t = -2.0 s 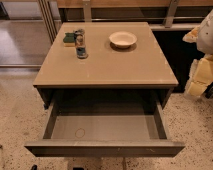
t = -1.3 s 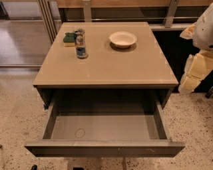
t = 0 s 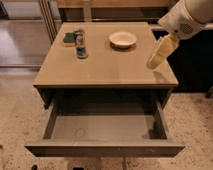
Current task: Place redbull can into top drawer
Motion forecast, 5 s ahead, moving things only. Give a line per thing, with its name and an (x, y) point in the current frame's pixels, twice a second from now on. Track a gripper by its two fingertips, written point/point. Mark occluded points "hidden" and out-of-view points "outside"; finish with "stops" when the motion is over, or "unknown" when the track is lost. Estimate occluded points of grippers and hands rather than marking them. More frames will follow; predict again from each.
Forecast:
robot gripper: (149, 67)/(158, 22) (129, 60)/(143, 19) (109, 52)/(126, 14) (92, 48)/(110, 13) (84, 50)/(100, 15) (82, 55)/(99, 24) (77, 58)/(95, 29) (74, 55)/(93, 27) (72, 54)/(91, 27) (71, 49)/(85, 31) (73, 44)/(77, 37)

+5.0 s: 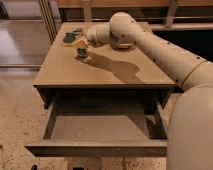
blue and silver Red Bull can: (81, 43) (81, 44) (83, 45) (87, 46) (92, 47) (94, 52) (98, 62) (103, 81) (105, 89) (107, 95) (114, 104)
robot gripper: (73, 44)/(77, 37) (73, 46)/(77, 38) (75, 48)/(80, 39) (79, 49)/(84, 40) (83, 50)/(88, 40) (85, 55)/(91, 45) (88, 65)/(95, 55) (93, 82)/(99, 73) (95, 90)/(102, 82) (98, 97)/(104, 88) (106, 108)/(112, 99)

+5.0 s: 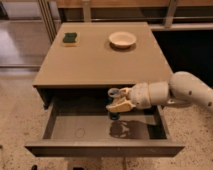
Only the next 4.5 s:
blue and silver Red Bull can: (114, 104) (113, 106) (114, 111) (114, 114) (112, 117) (110, 120) (109, 121) (109, 119) stops
robot gripper: (106, 108)/(112, 99) (106, 110)/(111, 101) (107, 116)/(112, 105) (107, 119)/(111, 108) (105, 122)/(110, 110) (104, 125)/(108, 113) (103, 126)/(107, 114) (103, 124)/(107, 110) (105, 130)/(109, 104) (106, 137)/(110, 99)

